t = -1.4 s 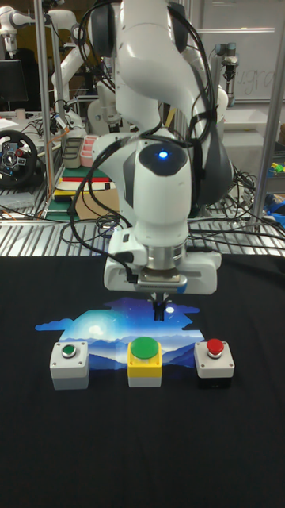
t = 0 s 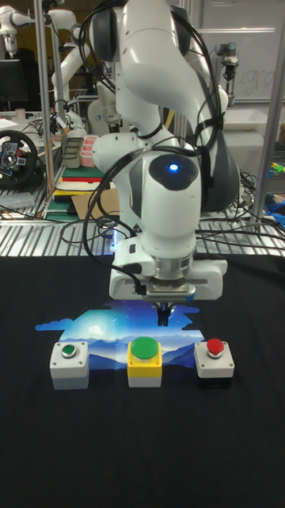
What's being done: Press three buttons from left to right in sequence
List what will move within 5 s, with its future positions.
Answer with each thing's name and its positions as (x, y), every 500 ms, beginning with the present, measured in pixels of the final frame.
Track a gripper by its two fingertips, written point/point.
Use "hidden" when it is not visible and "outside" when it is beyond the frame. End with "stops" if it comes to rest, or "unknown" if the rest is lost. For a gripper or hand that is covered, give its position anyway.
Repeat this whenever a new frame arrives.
robot gripper: (160, 325)/(165, 325) (179, 326)/(184, 326) (198, 327)/(203, 327) (213, 332)/(217, 332) (218, 338)/(223, 338) (219, 341)/(224, 341) (219, 343)/(224, 343) (216, 344)/(221, 345) (214, 345)/(220, 345) (213, 345)/(218, 345) (212, 345)/(217, 345)

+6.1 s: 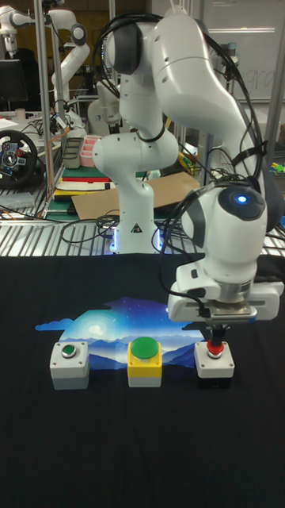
robot gripper: (214, 346)/(219, 346) (214, 346)/(219, 347) (214, 346)/(219, 347) (214, 348)/(219, 348) (214, 347)/(220, 348) (215, 345)/(220, 346) (214, 341)/(219, 341) (211, 327)/(217, 327) (203, 318)/(208, 318) (183, 312)/(189, 313) (161, 307)/(167, 307)

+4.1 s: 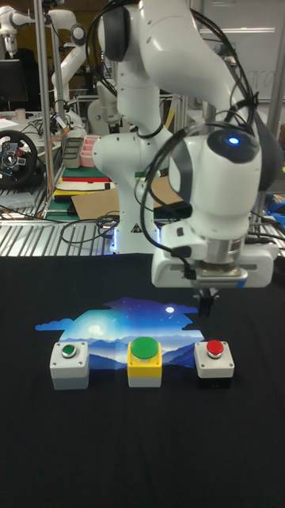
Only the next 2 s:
robot gripper: (201, 316)/(207, 317) (179, 311)/(184, 311) (157, 306)/(162, 306) (140, 297)/(145, 297) (134, 288)/(139, 289)

